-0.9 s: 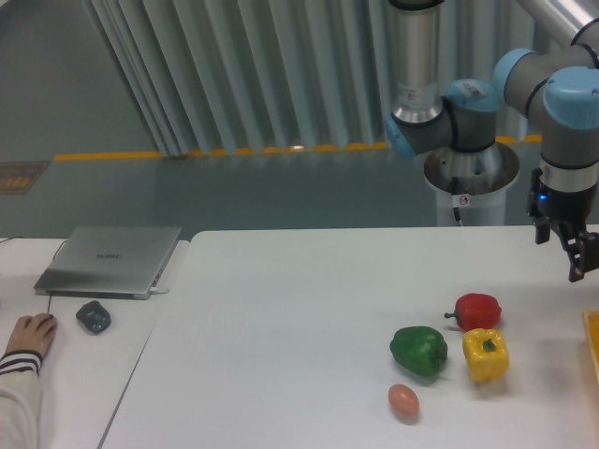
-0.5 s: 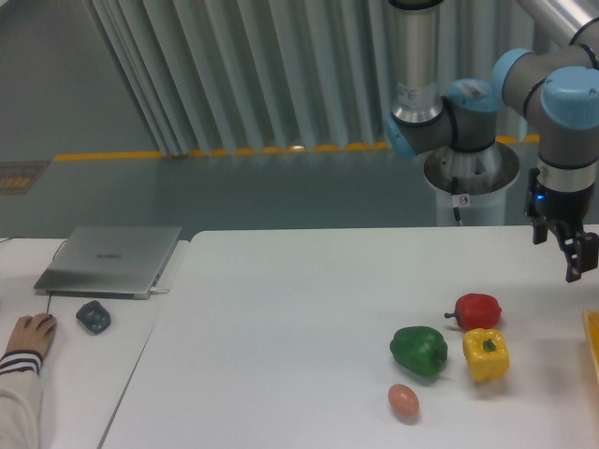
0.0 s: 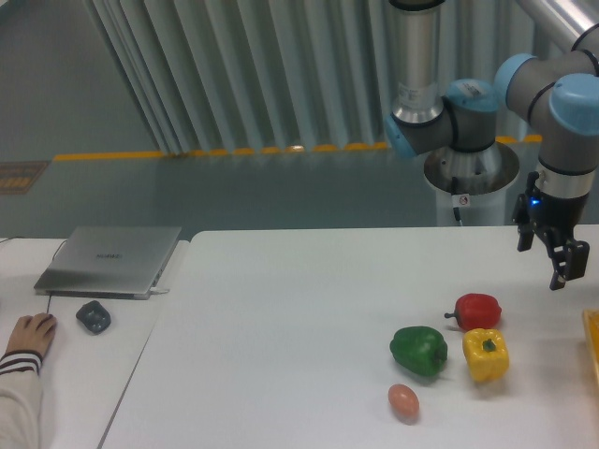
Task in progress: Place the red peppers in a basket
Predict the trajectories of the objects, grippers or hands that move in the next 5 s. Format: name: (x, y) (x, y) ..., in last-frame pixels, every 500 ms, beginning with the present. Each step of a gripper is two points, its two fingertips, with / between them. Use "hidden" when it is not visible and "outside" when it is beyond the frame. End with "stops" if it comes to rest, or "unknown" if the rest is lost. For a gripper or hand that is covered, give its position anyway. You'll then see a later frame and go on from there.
red bell pepper: (477, 311) (477, 311) (477, 311) (477, 311) (477, 311) (477, 311) (477, 311) (477, 311) (479, 310) (488, 302) (494, 297)
gripper: (555, 285)/(523, 251) (543, 292)/(505, 259) (521, 305)/(483, 274) (497, 314)/(473, 278) (500, 311)/(480, 273) (492, 318)/(473, 279) (487, 321)/(468, 283) (485, 322)/(469, 290) (485, 315)/(474, 295) (488, 308)/(479, 292) (514, 297)/(503, 282)

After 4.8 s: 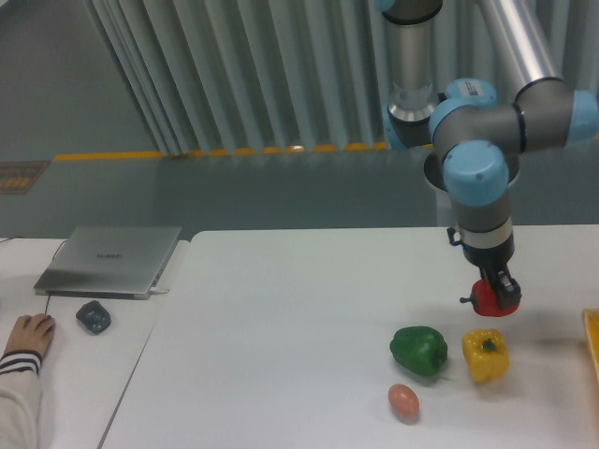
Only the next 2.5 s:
gripper: (500, 297)/(490, 282) (573, 301)/(560, 286) outside outside outside outside/(594, 284)

